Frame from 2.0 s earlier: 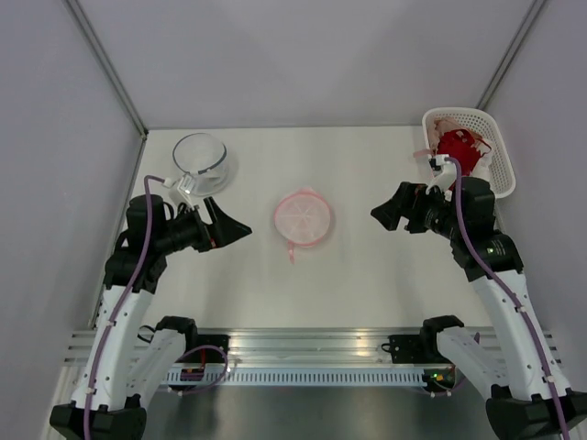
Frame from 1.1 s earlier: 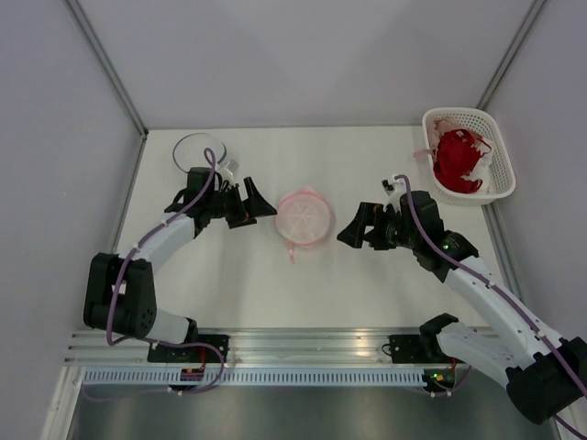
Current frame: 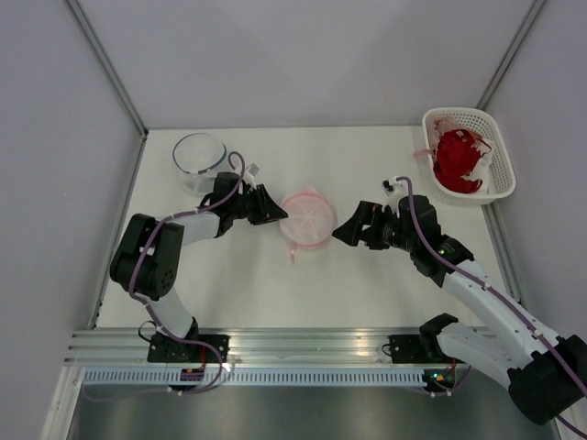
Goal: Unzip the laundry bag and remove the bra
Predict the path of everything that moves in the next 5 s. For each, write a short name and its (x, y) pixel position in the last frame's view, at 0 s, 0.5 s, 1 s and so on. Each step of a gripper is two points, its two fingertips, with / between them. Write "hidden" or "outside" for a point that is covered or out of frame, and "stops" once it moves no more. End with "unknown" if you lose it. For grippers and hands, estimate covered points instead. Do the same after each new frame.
white mesh laundry bag with pink trim: (306, 220) (306, 233) (295, 250) (301, 227) (310, 218) (312, 219) (316, 221) (316, 223) (316, 225) (321, 224) (324, 223)
pink bra: (306, 220) (306, 233) (295, 250) (301, 228) (310, 219) (312, 221) (316, 223) (316, 225) (316, 226) (321, 225) (324, 224)
robot's left gripper: (284, 217)/(287, 215) (293, 245)/(293, 245) (276, 252)/(276, 252) (298, 213)/(298, 213) (302, 205)/(302, 205) (306, 208)/(306, 208) (308, 212)/(308, 212) (307, 217)/(307, 217) (300, 216)/(300, 216) (308, 221)/(308, 221) (307, 211)/(313, 196)
robot's right gripper: (334, 233)/(356, 235) (336, 233)/(359, 236) (335, 234)/(358, 237) (329, 228)/(351, 228) (325, 234)/(335, 233) (324, 232)/(331, 231) (330, 231)/(332, 230) (339, 230)/(339, 230) (349, 229)/(349, 229) (354, 232)/(354, 232) (353, 234)/(353, 234)

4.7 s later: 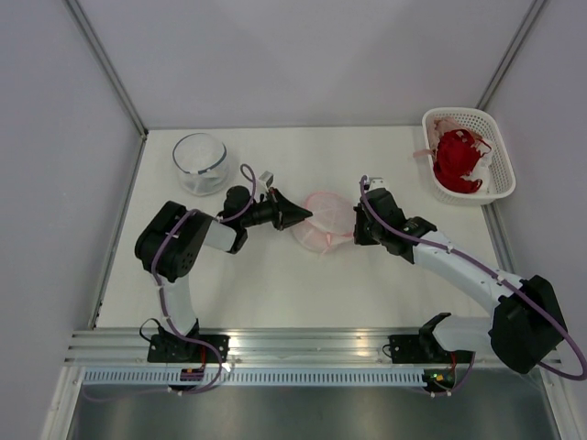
white mesh laundry bag with pink trim: (324, 222) (324, 224) (320, 230) (320, 237) (322, 238) (324, 240) (312, 234) (310, 229) (316, 227) (313, 227) (317, 252)
pink bra: (324, 224) (324, 225) (320, 231) (320, 238) (322, 239) (324, 241) (312, 235) (310, 230) (316, 228) (313, 228) (317, 254)
robot's left gripper: (312, 213)/(312, 213) (300, 215)/(309, 199) (282, 241)/(293, 229) (289, 261)/(301, 242) (304, 239)/(307, 233) (308, 239)/(308, 238) (291, 222)/(291, 222) (294, 218)/(294, 218) (287, 228)/(297, 210) (276, 250)/(286, 235) (279, 266)/(292, 247)
robot's right gripper: (356, 233)/(356, 233) (352, 233)/(352, 233) (330, 238)/(330, 238) (308, 253)/(308, 253) (308, 255)/(308, 255) (311, 253)/(311, 253) (327, 244)/(327, 244) (340, 243)/(340, 243) (353, 232)/(353, 232) (336, 238)/(336, 238) (300, 252)/(300, 252)

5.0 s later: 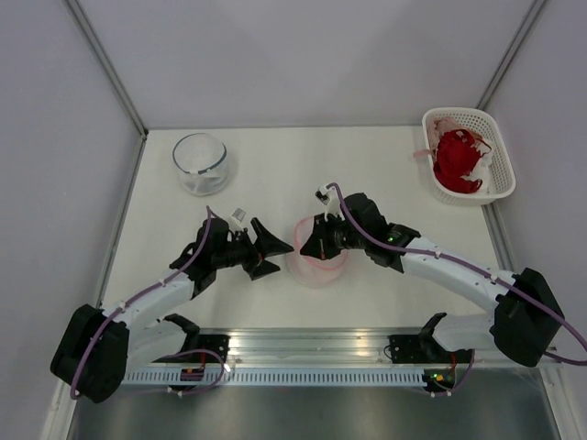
white mesh laundry bag with pink trim: (317, 252) (318, 256) (319, 257) (320, 257) (311, 247) (305, 242) (306, 240) (310, 238) (311, 240) (309, 245) (312, 254)
pink bra: (317, 254) (318, 258) (319, 259) (320, 258) (311, 249) (305, 244) (306, 242) (310, 240) (311, 241) (309, 246) (312, 254)
robot's left gripper: (279, 266)/(292, 248) (288, 240)/(299, 220) (302, 239)/(313, 223) (308, 235)/(308, 235) (298, 229)/(298, 229) (288, 223)/(288, 223) (285, 222)/(285, 222) (285, 225)/(286, 222) (277, 229)/(286, 211) (284, 260)/(294, 245) (288, 259)/(298, 244)
robot's right gripper: (301, 251)/(301, 251) (300, 257)/(300, 257) (304, 257)/(304, 257) (309, 257)/(309, 257) (317, 252)/(317, 252) (327, 251)/(327, 251) (339, 245)/(339, 245) (345, 237)/(345, 237) (347, 235)/(347, 235) (314, 247)/(314, 247) (303, 258)/(303, 258)

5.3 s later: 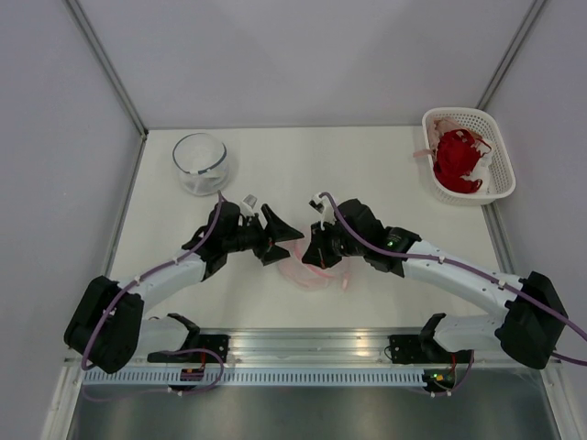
white mesh laundry bag with pink trim: (314, 258) (317, 259) (319, 260) (317, 258) (320, 259) (320, 257) (305, 244) stops
pink bra: (314, 258) (317, 259) (319, 260) (317, 258) (320, 259) (319, 257) (305, 245) stops
robot's left gripper: (292, 252)/(302, 235) (299, 242)/(305, 233) (306, 244)/(310, 236) (306, 239)/(319, 224) (315, 241)/(315, 241) (310, 239)/(310, 239) (292, 227)/(292, 227) (288, 228)/(288, 228) (288, 232)/(288, 232) (287, 239)/(288, 237) (273, 254)/(281, 236)
robot's right gripper: (303, 260)/(303, 260) (303, 259)/(303, 259) (305, 259)/(305, 259) (307, 259)/(307, 259) (307, 260)/(307, 260) (312, 258)/(312, 258) (318, 256)/(318, 256) (334, 256)/(334, 256) (338, 244)/(338, 244) (324, 242)/(354, 234) (308, 235)/(337, 227)

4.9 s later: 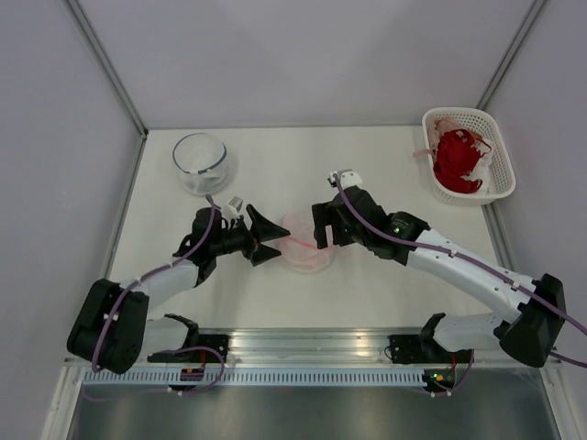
white mesh laundry bag with pink trim: (306, 242) (308, 244) (308, 244) (308, 244) (308, 244) (308, 243) (311, 242) (325, 247) (332, 249) (336, 250) (340, 251)
robot's left gripper: (281, 251)/(289, 232) (254, 251)/(261, 236) (253, 257)/(261, 240) (255, 258)/(264, 240) (256, 256)/(264, 239) (257, 257)/(265, 239) (258, 257)/(266, 239) (258, 256)/(267, 238) (264, 259)/(274, 239) (269, 262)/(277, 242) (269, 262)/(278, 242)
robot's right gripper: (316, 234)/(345, 226) (286, 220)/(310, 212) (277, 222)/(287, 219) (281, 226)/(286, 224) (284, 226)/(284, 226) (304, 203)/(304, 203) (347, 206)/(347, 206) (355, 221)/(388, 220) (329, 227)/(335, 226) (309, 237)/(315, 236) (312, 246)/(331, 241)

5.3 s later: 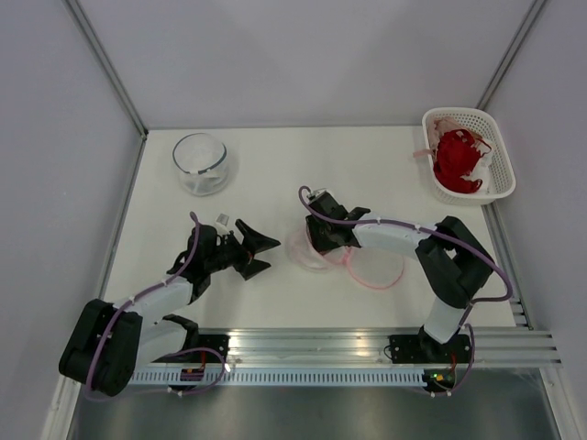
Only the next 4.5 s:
white mesh laundry bag with pink trim: (342, 251) (339, 248) (336, 245) (332, 246) (326, 244) (314, 234) (320, 233) (328, 225) (335, 221) (340, 215)
pink bra: (315, 245) (315, 242) (317, 240) (317, 240) (315, 236) (313, 228) (321, 226) (330, 219) (338, 216) (341, 210)
robot's left gripper: (270, 263)/(279, 243) (271, 262)/(280, 241) (291, 251)/(297, 229) (301, 245)/(303, 227) (302, 244)/(303, 231) (302, 246)/(303, 234) (304, 250)/(304, 226) (304, 242)/(304, 221) (307, 234)/(307, 217) (309, 229)/(309, 217)
robot's right gripper: (316, 247)/(326, 244) (320, 243)/(320, 243) (317, 232)/(317, 232) (313, 227)/(313, 227) (317, 217)/(317, 217) (321, 210)/(321, 210) (321, 209)/(321, 209) (332, 202)/(332, 202) (345, 194)/(345, 194) (352, 188)/(352, 188)

